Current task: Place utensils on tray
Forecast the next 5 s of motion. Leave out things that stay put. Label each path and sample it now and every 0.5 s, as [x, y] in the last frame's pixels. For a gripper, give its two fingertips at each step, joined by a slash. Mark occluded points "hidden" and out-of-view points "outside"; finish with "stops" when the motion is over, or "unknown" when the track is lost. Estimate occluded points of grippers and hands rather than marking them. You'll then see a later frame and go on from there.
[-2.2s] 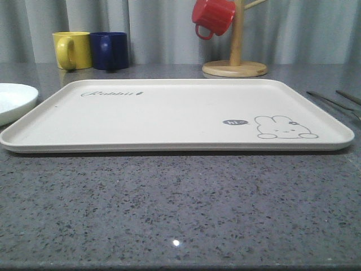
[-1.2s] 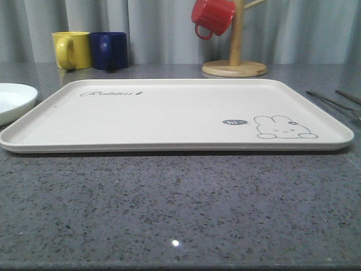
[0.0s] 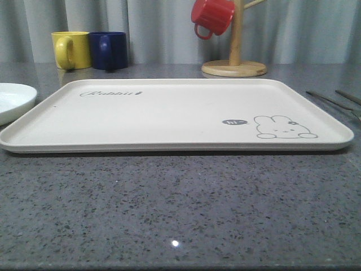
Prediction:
white plate: [15, 103] [15, 103] [15, 102] [14, 91] [11, 72] [19, 59] [77, 69] [114, 86] [119, 104] stops
robot's left gripper: outside outside outside outside outside outside outside [52, 47]/[53, 47] [51, 57]/[57, 55] [39, 13]/[60, 7] outside

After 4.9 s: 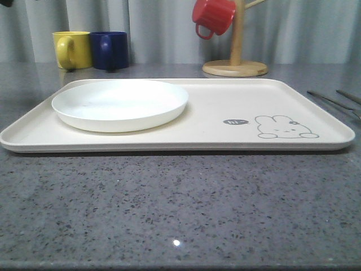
robot's right gripper: outside outside outside outside outside outside outside [352, 54]/outside [326, 85]/[356, 87] [321, 100]/[349, 101] [331, 101]/[335, 101]

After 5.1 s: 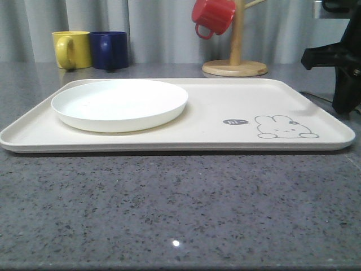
metal fork: [337, 104] [292, 97] [247, 91] [220, 95] [220, 108] stops
robot's right gripper: [332, 100]/[336, 101] [324, 56]/[328, 57] [238, 62]/[241, 63] [203, 83]/[206, 84] [204, 96]/[207, 96] [196, 91]/[217, 92] [270, 17]/[292, 17] outside outside [355, 100]/outside outside

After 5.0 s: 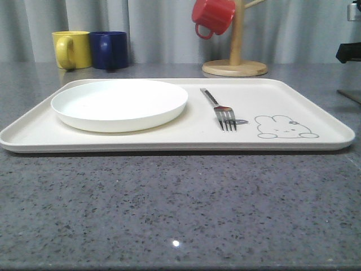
pair of metal chopsticks: [351, 97] [340, 62] [262, 87] [245, 108] [240, 115] stops
robot's right gripper: outside [330, 53]/[337, 54] [243, 70]/[250, 72] [230, 98]/[237, 99] [223, 95]/[245, 98] [286, 52]/[310, 53] outside outside outside outside outside

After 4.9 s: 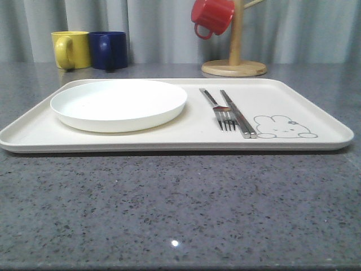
metal spoon: hidden [314, 66] [282, 102] [278, 112] stops
robot's right gripper: outside [295, 53]/[299, 53] [260, 97]/[264, 97] [248, 97]/[270, 99] [298, 41]/[322, 42] outside outside outside outside outside outside

